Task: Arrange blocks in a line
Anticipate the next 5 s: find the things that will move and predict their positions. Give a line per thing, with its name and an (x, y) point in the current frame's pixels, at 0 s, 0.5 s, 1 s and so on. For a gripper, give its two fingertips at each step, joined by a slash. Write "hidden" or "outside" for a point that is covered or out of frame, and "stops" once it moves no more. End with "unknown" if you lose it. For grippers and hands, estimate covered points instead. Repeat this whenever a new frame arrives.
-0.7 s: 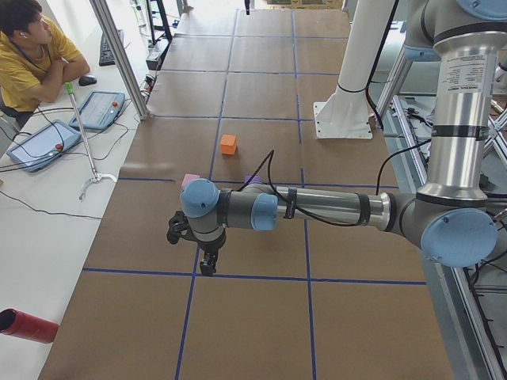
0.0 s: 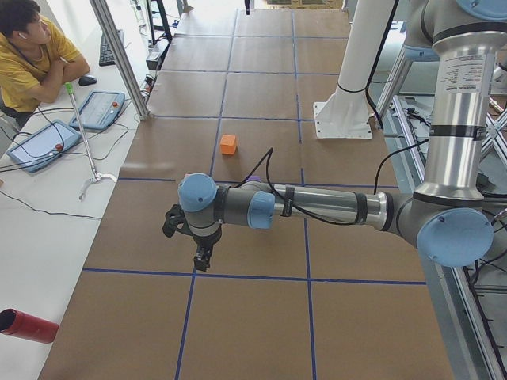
orange block: (228, 144) (228, 144) (228, 144) (228, 144) (228, 144) (228, 143) (227, 142) (226, 147) (222, 170) (221, 181) (221, 183)
left gripper: (200, 270)/(204, 265) (200, 216)/(204, 212) (200, 162)/(203, 159) (210, 150)/(212, 147) (222, 146)/(223, 142) (224, 147)/(225, 141) (225, 148)/(226, 141) (225, 154)/(226, 145) (221, 177)/(223, 168) (219, 187)/(220, 178) (218, 189)/(219, 180)

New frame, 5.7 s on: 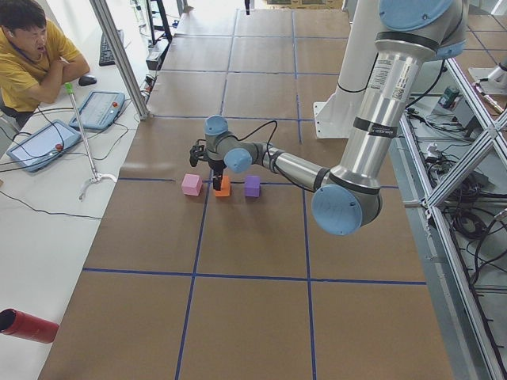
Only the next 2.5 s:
left gripper: (216, 190)/(218, 183) (198, 218)/(200, 212) (181, 244)/(185, 239) (186, 257)/(190, 252) (192, 271)/(195, 265) (196, 283)/(200, 277)

